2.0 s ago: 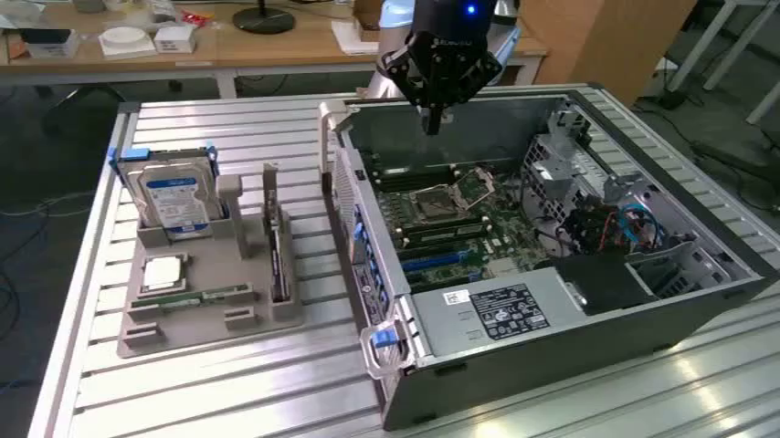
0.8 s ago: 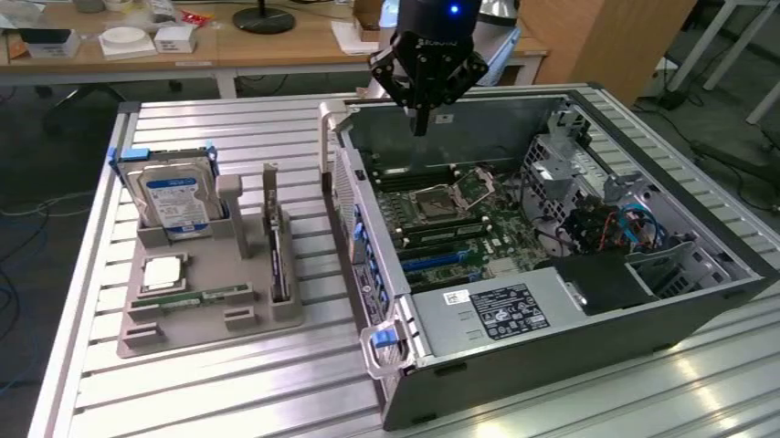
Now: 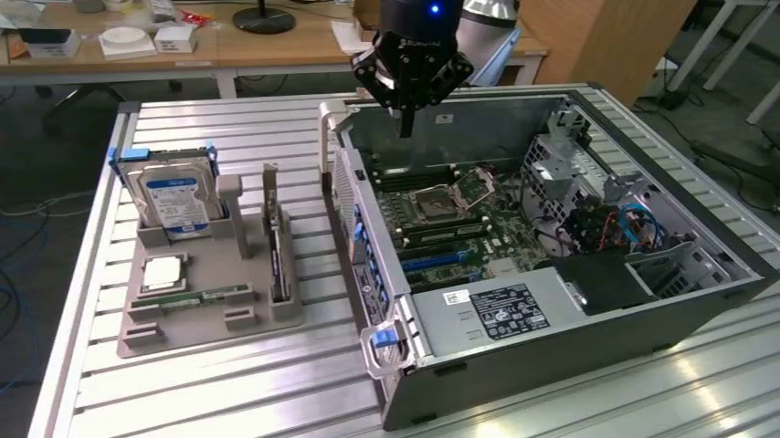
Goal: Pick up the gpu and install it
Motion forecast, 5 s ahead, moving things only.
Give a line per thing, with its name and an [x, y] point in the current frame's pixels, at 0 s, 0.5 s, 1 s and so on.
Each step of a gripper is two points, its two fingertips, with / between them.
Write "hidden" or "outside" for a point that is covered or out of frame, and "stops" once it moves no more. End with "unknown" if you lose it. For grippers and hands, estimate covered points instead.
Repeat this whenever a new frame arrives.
gripper: [401, 135]/[401, 135] [394, 135]/[394, 135] [387, 136]/[387, 136] [379, 137]/[379, 137] [369, 138]/[369, 138] [357, 139]/[357, 139] [343, 140]/[343, 140] [329, 142]/[329, 142] [317, 143]/[317, 143] [307, 144]/[307, 144] [296, 145]/[296, 145]

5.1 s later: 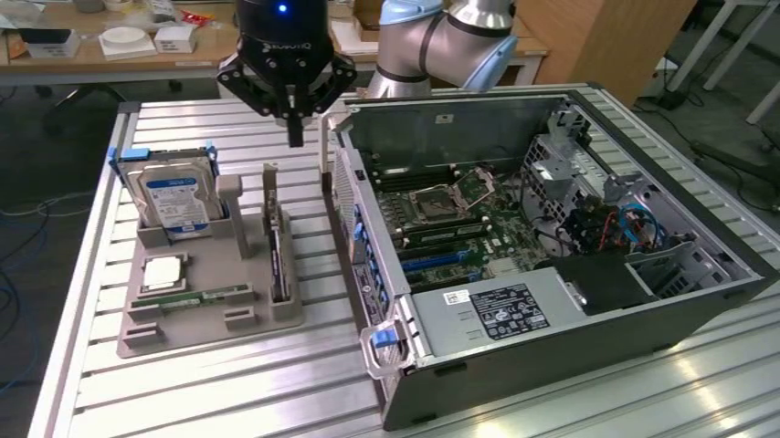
gripper: [294, 145]/[294, 145] [283, 147]/[283, 147] [272, 148]/[271, 148] [261, 149]/[261, 149] [259, 149]/[259, 149] [259, 149]/[259, 149] [262, 149]/[255, 149] [274, 148]/[244, 149] [279, 147]/[238, 149] [281, 147]/[234, 152] [282, 153]/[235, 159]

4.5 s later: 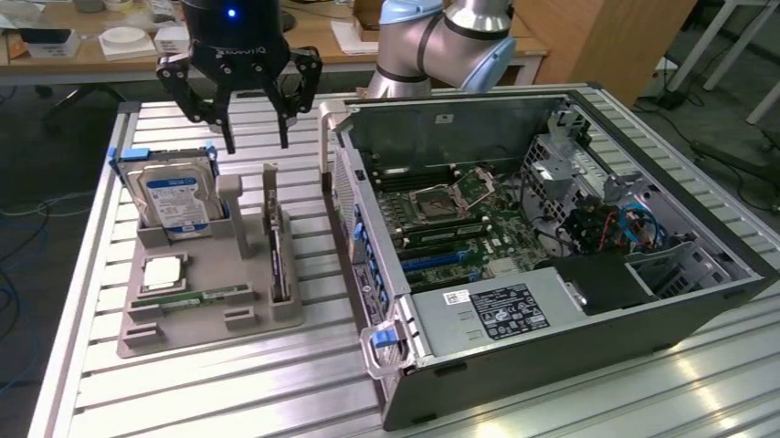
gripper: [281, 147]/[234, 152] [282, 153]/[235, 159] [283, 162]/[237, 168] [284, 171]/[238, 178] [285, 178]/[240, 184] [286, 184]/[242, 190] [287, 191]/[243, 198] [287, 198]/[244, 204] [289, 206]/[246, 213] [290, 213]/[247, 220] [290, 220]/[248, 227]

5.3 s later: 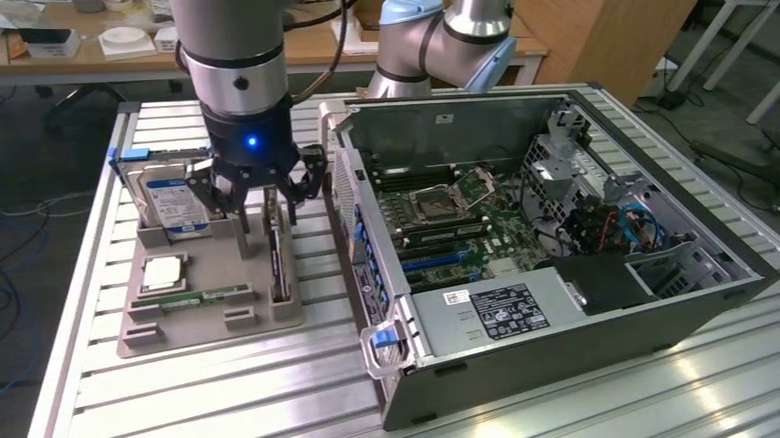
gripper: [291, 224]/[249, 231] [291, 229]/[250, 236] [292, 233]/[251, 240] [292, 237]/[252, 245] [293, 242]/[253, 249] [293, 246]/[254, 254] [294, 251]/[256, 257] [295, 253]/[256, 259] [295, 253]/[257, 259] [290, 255]/[262, 259] [287, 256]/[265, 259]

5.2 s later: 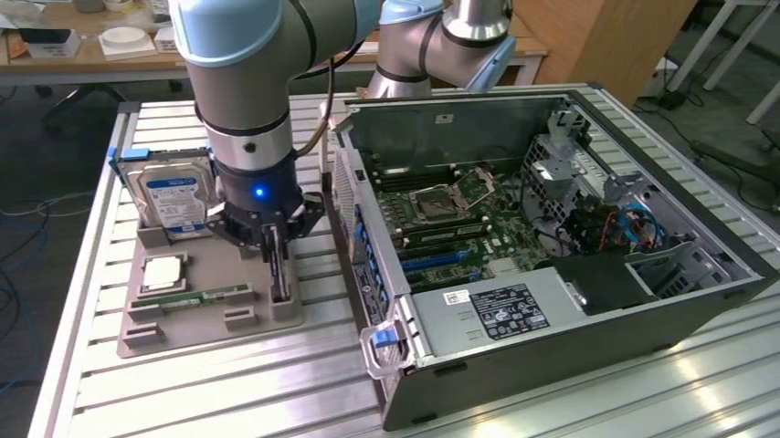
graphics card: [275, 249] [275, 249] [275, 249] [275, 247] [273, 238] [270, 228] [268, 217] [267, 212] stops
gripper: [287, 256]/[265, 259] [283, 257]/[270, 259] [283, 257]/[270, 259] [282, 253]/[269, 255] [280, 242]/[267, 244] [279, 231]/[265, 233] [277, 218]/[263, 220] [277, 214]/[262, 216] stops

